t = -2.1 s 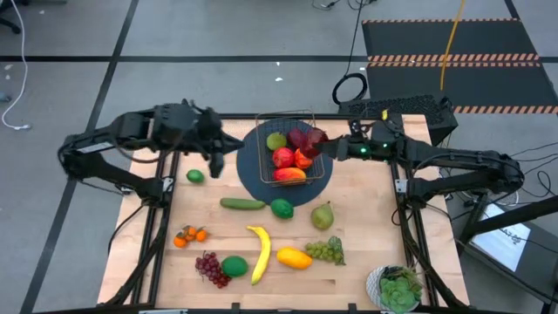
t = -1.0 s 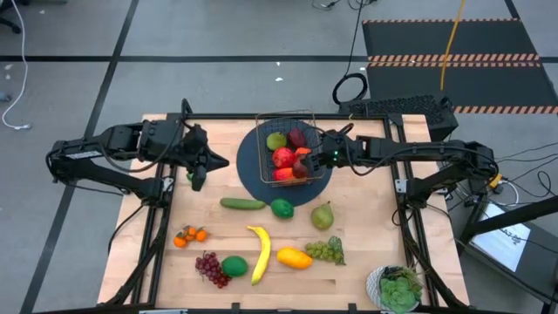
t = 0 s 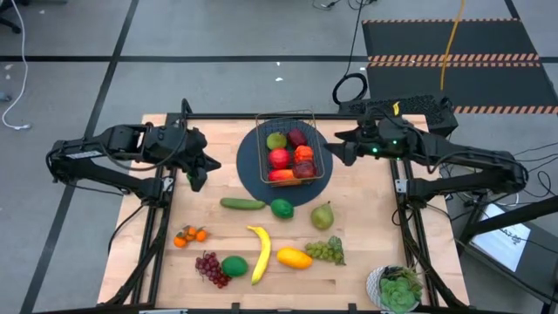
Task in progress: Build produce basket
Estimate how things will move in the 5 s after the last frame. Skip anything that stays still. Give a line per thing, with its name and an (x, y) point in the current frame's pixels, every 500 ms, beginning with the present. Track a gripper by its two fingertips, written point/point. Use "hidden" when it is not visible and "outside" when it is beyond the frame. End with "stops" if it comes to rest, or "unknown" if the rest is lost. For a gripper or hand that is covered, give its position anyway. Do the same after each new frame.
large green pear: (323, 216) (323, 216) (323, 216) (323, 216) (323, 216) (322, 216) (322, 216) (318, 216) (314, 210) (306, 192) (290, 166)
robot's left gripper: (221, 166)/(222, 167) (239, 171)/(242, 176) (259, 189)/(263, 193) (264, 189)/(269, 193) (267, 186)/(271, 190) (267, 182)/(271, 186) (267, 186)/(271, 190) (267, 185)/(271, 189) (266, 179)/(270, 183) (262, 172)/(266, 177) (238, 152)/(240, 158)
robot's right gripper: (324, 144)/(335, 135) (330, 164)/(336, 151) (335, 182)/(335, 159) (334, 201)/(331, 180) (336, 208)/(331, 188) (333, 206)/(328, 191) (331, 210)/(326, 200) (328, 211)/(327, 209) (325, 214)/(325, 214) (321, 201)/(321, 201) (308, 174)/(308, 173)

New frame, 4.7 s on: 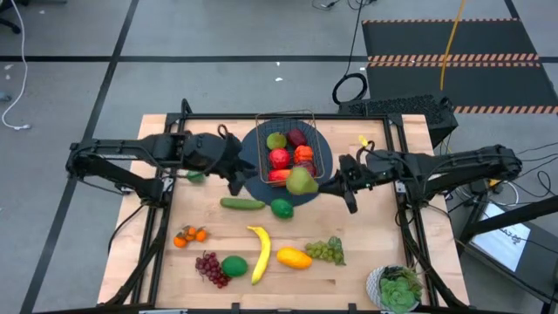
large green pear: (302, 181) (282, 155) (278, 140) (273, 126) (273, 124) (273, 123) (278, 111) (282, 98) (288, 85) (293, 81) (293, 97)
robot's left gripper: (255, 167)/(258, 172) (231, 150)/(233, 157) (221, 154)/(222, 161) (221, 158)/(222, 164) (223, 156)/(224, 163) (223, 156)/(224, 163) (223, 154)/(224, 161) (222, 150)/(224, 157) (221, 143)/(224, 148) (220, 144)/(224, 147) (222, 148)/(226, 151)
robot's right gripper: (318, 189)/(318, 189) (299, 169)/(299, 168) (287, 143)/(287, 143) (294, 127)/(294, 126) (294, 124)/(295, 123) (294, 125)/(294, 124) (294, 125)/(294, 124) (293, 122)/(293, 121) (295, 107)/(296, 107) (301, 99)/(301, 99) (312, 124)/(313, 124)

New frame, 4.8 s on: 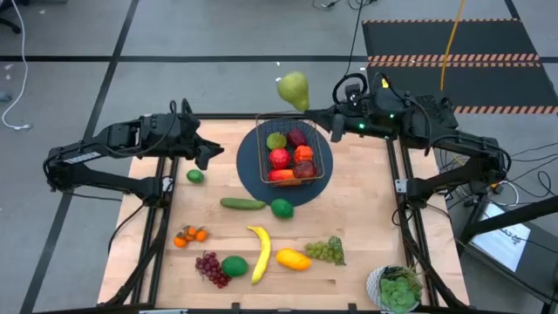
large green pear: (294, 90) (292, 108) (290, 126) (288, 141) stops
robot's left gripper: (221, 146)/(225, 150) (224, 148)/(229, 151) (229, 155)/(233, 159) (221, 159)/(225, 165) (217, 166)/(219, 172) (216, 166)/(218, 172) (219, 172)/(222, 182) (226, 206)/(228, 222) (242, 230)/(247, 248) (273, 246)/(273, 262) (292, 247)/(286, 269)
robot's right gripper: (306, 114)/(306, 114) (313, 133)/(313, 133) (299, 146)/(299, 145) (302, 151)/(304, 151) (297, 150)/(307, 149) (297, 140)/(306, 140) (307, 146)/(315, 141) (321, 153)/(329, 145) (333, 160)/(340, 152) (334, 169)/(340, 160) (338, 182)/(343, 172)

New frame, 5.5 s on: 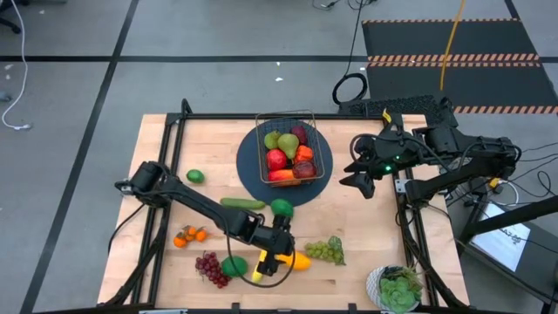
yellow-orange mango: (292, 259) (292, 260) (290, 261) (288, 263) (287, 259) (287, 251) (295, 238) (308, 221) (339, 214) (351, 211) (358, 212)
robot's left gripper: (292, 242)/(286, 263) (297, 253)/(289, 276) (297, 253)/(291, 272) (291, 256)/(284, 274) (288, 251)/(283, 267) (283, 239)/(282, 259) (290, 232)/(291, 247) (282, 191)/(288, 203) (273, 190)/(277, 201) (273, 194)/(280, 205) (273, 194)/(279, 205)
robot's right gripper: (340, 182)/(344, 171) (340, 181)/(344, 171) (340, 182)/(345, 172) (339, 182)/(344, 173) (339, 180)/(344, 171) (339, 181)/(344, 171) (338, 180)/(343, 171) (337, 178)/(342, 168) (343, 184)/(348, 173) (342, 218)/(345, 202) (347, 221)/(352, 202)

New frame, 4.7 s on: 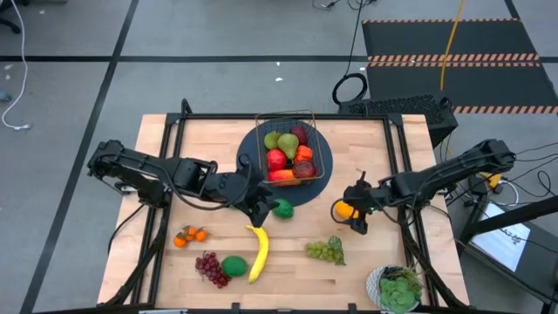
yellow-orange mango: (351, 211) (362, 213) (373, 214) (372, 217) (355, 223) (336, 224) (326, 218) (323, 206) (323, 190) (323, 181) (320, 180)
robot's left gripper: (273, 194)/(280, 205) (273, 194)/(279, 205) (273, 194)/(279, 206) (272, 199)/(278, 211) (267, 201)/(274, 211) (261, 201)/(270, 211) (265, 200)/(273, 209) (273, 203)/(281, 212) (276, 214)/(281, 225) (269, 213)/(271, 226) (259, 206)/(260, 222)
robot's right gripper: (343, 222)/(346, 203) (349, 219)/(356, 202) (362, 220)/(371, 203) (362, 217)/(369, 207) (343, 224)/(348, 216) (326, 223)/(328, 216) (318, 216)/(316, 210) (323, 196)/(316, 193) (325, 187)/(319, 175) (323, 190)/(320, 171) (320, 184)/(318, 166)

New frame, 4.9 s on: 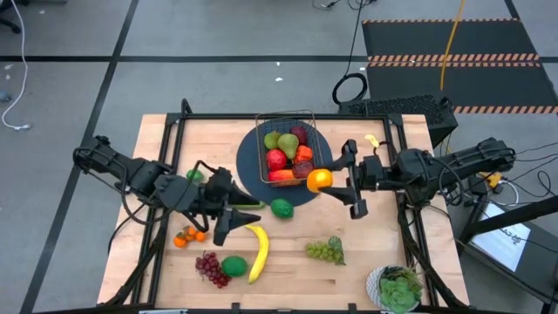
yellow-orange mango: (320, 181) (320, 176) (320, 173) (320, 173) (320, 172) (319, 171) (319, 171) (319, 171) (317, 171) (315, 171) (305, 165)
robot's left gripper: (260, 204)/(261, 219) (256, 216)/(256, 233) (257, 208)/(258, 225) (259, 201)/(261, 218) (258, 199)/(262, 214) (270, 185)/(274, 202) (296, 167)/(305, 190) (313, 172)/(320, 194) (320, 172)/(326, 194) (321, 175)/(325, 190) (308, 168)/(311, 183)
robot's right gripper: (319, 186)/(317, 168) (319, 177)/(319, 160) (320, 166)/(318, 160) (321, 160)/(317, 160) (321, 159)/(317, 160) (320, 162)/(317, 158) (320, 162)/(318, 157) (320, 162)/(318, 156) (318, 163)/(316, 156) stops

